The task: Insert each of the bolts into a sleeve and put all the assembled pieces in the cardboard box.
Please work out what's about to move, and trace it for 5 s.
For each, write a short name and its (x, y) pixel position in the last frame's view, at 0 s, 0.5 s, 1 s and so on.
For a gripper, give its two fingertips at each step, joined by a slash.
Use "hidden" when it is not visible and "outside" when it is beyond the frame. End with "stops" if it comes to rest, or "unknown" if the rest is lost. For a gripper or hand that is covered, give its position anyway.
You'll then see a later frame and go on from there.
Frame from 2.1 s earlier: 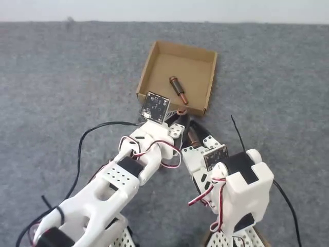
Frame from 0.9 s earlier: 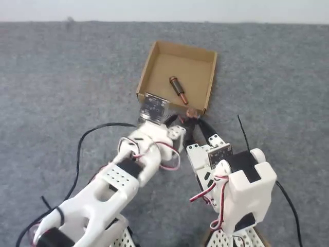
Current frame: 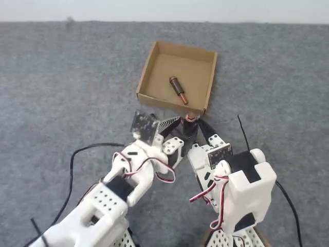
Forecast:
copper bolt: (190, 124) (190, 124) (194, 123) (198, 122) (206, 114) (212, 95) (201, 76) (192, 69) (190, 75) hidden hidden
black sleeve: (190, 123) (190, 123) (194, 123) (198, 122) (206, 113) (212, 94) (200, 74) (191, 67) hidden hidden hidden
left gripper: (180, 118)/(197, 124) (141, 102)/(159, 102) (123, 116)/(141, 116) (105, 131)/(123, 130) (95, 139)/(112, 138) (95, 140)/(112, 138) (95, 140)/(112, 138) (96, 141)/(113, 139) (92, 142)/(109, 140) stops
right gripper: (186, 123)/(197, 119) (185, 122)/(197, 119) (189, 121)/(202, 118) (193, 119)/(206, 117) (201, 111)/(214, 109) (207, 92)/(219, 90) (194, 73)/(207, 71) (186, 67)/(197, 64) (184, 74)/(195, 71) (184, 87)/(196, 83) (184, 91)/(197, 85)

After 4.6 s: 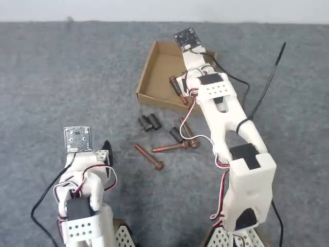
black sleeve: (177, 135) (177, 135) (177, 135) hidden hidden hidden hidden hidden hidden (203, 140) (231, 147)
right gripper: (185, 91)/(196, 86) (183, 91)/(198, 85) (176, 97)/(192, 91) (168, 128)/(183, 120) (167, 135)/(181, 125) (168, 137)/(181, 127) (169, 138)/(182, 128) (170, 139)/(183, 130) (177, 139)/(187, 132) (198, 141)/(208, 136) (225, 146)/(237, 145)

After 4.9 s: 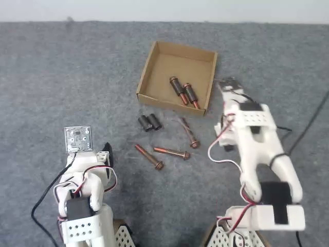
black sleeve: (228, 145) (239, 152) (251, 159) (258, 157) stops
copper bolt: (190, 133) (190, 133) (190, 133) (190, 133) (190, 133) (190, 133) (190, 133) (191, 131) (192, 127) (194, 124) (194, 123)
left gripper: (90, 144)/(107, 142) (95, 139)/(111, 138) (100, 134)/(115, 134) (129, 140)/(143, 147) (148, 137)/(161, 147) (169, 132)/(181, 143) (181, 129)/(190, 141) (184, 125)/(192, 138) (186, 120)/(192, 135) (188, 116)/(193, 132) (190, 116)/(192, 132)
right gripper: (222, 145)/(233, 143) (234, 151)/(245, 150) (246, 157)/(257, 158) (252, 155)/(264, 156) stops

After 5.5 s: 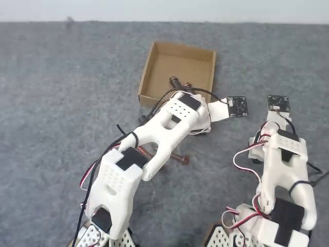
black sleeve: (258, 157) (258, 157) (258, 157) (258, 157) (258, 157) (258, 157) (258, 157) (257, 152) (223, 115) (194, 82) (183, 77)
copper bolt: hidden hidden hidden hidden (183, 130) (156, 124) hidden hidden hidden hidden hidden
left gripper: (194, 116)/(195, 130) (194, 116)/(195, 123) (201, 117)/(205, 123) (199, 118)/(204, 123) (185, 118)/(191, 122) (156, 115)/(163, 118) (109, 127)/(118, 127) (86, 146)/(94, 145) (82, 150)/(91, 148) stops
right gripper: (252, 155)/(264, 156) (252, 155)/(264, 156) (252, 155)/(264, 156) (252, 155)/(264, 156) (252, 155)/(264, 156) (252, 155)/(264, 156) (252, 155)/(264, 156) (252, 150)/(263, 151) (218, 114)/(229, 113) (188, 82)/(200, 79) (177, 78)/(190, 74)

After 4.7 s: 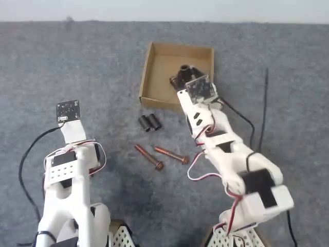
black sleeve: (186, 72) (181, 81) (173, 102) (174, 116) (176, 126) (176, 128) stops
copper bolt: hidden hidden hidden hidden hidden (111, 113) (126, 102) (148, 87) (158, 86) (168, 89) (172, 94)
left gripper: (82, 150)/(90, 148) (82, 150)/(90, 148) (82, 150)/(90, 148) (82, 150)/(90, 148) (87, 141)/(96, 139) (100, 117)/(108, 117) (121, 97)/(129, 97) (144, 82)/(151, 82) (155, 81)/(162, 82) (165, 84)/(172, 85) (169, 90)/(176, 91)
right gripper: (180, 73)/(192, 68) (175, 82)/(188, 78) (167, 101)/(179, 98) (168, 116)/(180, 112) (171, 125)/(183, 122) (170, 127)/(182, 124) (170, 128)/(181, 125) stops

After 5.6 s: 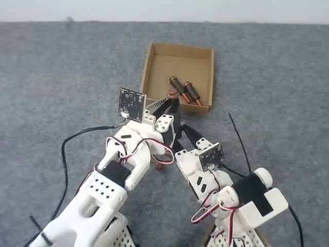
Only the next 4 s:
black sleeve: (177, 129) (178, 128) (179, 127) (180, 127) (181, 126) stops
copper bolt: (173, 102) (174, 103) (175, 104) (177, 104) (179, 105) (179, 115) (180, 125) (182, 126) (183, 127)
left gripper: (169, 98)/(177, 99) (170, 98)/(178, 100) (171, 99)/(179, 101) (173, 99)/(181, 101) (174, 100)/(182, 102) (175, 110)/(183, 112) (175, 120)/(183, 123) (177, 120)/(187, 125) (178, 121)/(191, 127)
right gripper: (172, 129)/(183, 125) (173, 127)/(184, 123) (173, 126)/(185, 122) (174, 126)/(185, 122) (175, 125)/(187, 121) (176, 125)/(187, 121) stops

